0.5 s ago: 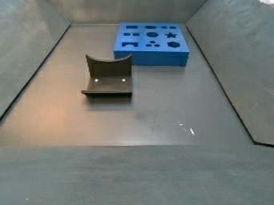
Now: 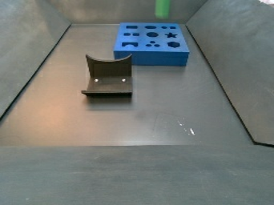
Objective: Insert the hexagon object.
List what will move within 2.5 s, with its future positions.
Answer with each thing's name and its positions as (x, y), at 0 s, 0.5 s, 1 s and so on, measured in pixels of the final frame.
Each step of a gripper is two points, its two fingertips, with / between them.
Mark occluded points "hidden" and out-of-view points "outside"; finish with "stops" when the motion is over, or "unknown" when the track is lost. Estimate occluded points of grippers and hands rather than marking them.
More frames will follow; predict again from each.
green hexagonal peg: (163, 2) (177, 22) (177, 29) (177, 34) (176, 39) (176, 42)
robot gripper: outside (170, 18)/(185, 19) (170, 25)/(186, 26) (171, 31)/(186, 31) (170, 36)/(184, 37) (170, 40)/(184, 41)

